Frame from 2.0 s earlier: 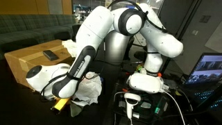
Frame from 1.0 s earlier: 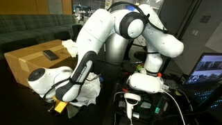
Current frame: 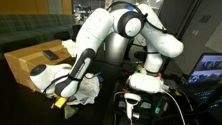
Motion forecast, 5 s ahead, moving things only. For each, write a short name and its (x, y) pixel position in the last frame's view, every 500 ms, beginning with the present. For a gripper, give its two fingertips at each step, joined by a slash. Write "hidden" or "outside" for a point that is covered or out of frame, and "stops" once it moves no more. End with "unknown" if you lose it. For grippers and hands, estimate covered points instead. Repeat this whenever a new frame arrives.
orange plush toy with green leaves: (69, 106) (66, 108) (63, 111) (62, 111) (61, 111) (61, 111) (61, 111) (61, 111) (61, 110) (60, 111) (60, 112)
white plastic bag: (81, 90) (79, 92) (77, 94) stops
gripper: (65, 104)/(64, 105) (59, 108)/(58, 110) (60, 108)/(59, 110) (60, 105)/(53, 115) (56, 106)/(47, 122) (55, 99)/(47, 113) (55, 97)/(48, 111) (57, 100)/(50, 113) (58, 99)/(51, 111) (57, 102)/(53, 108) (54, 107)/(53, 109)

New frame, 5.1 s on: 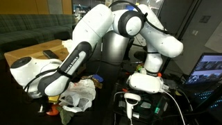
orange plush toy with green leaves: (60, 112) (55, 93) (51, 74) (49, 54) (52, 33) (49, 30) (45, 36) (45, 41) (50, 41) (47, 43) (46, 44)
gripper: (53, 107)/(52, 110) (47, 102)/(46, 104) (42, 77)/(40, 79) (44, 49)/(42, 49) (50, 25)/(48, 25) (49, 26)/(46, 25) (45, 34)/(42, 34) (48, 38)/(46, 38) (54, 38)/(50, 37) (56, 39)/(46, 36) (56, 35)/(44, 32)

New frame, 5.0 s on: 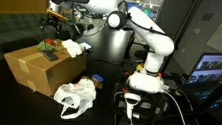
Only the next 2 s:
gripper: (56, 35)/(44, 32) (62, 37)/(51, 35) (67, 45)/(58, 44) (77, 54)/(68, 54) (88, 66)/(78, 66)

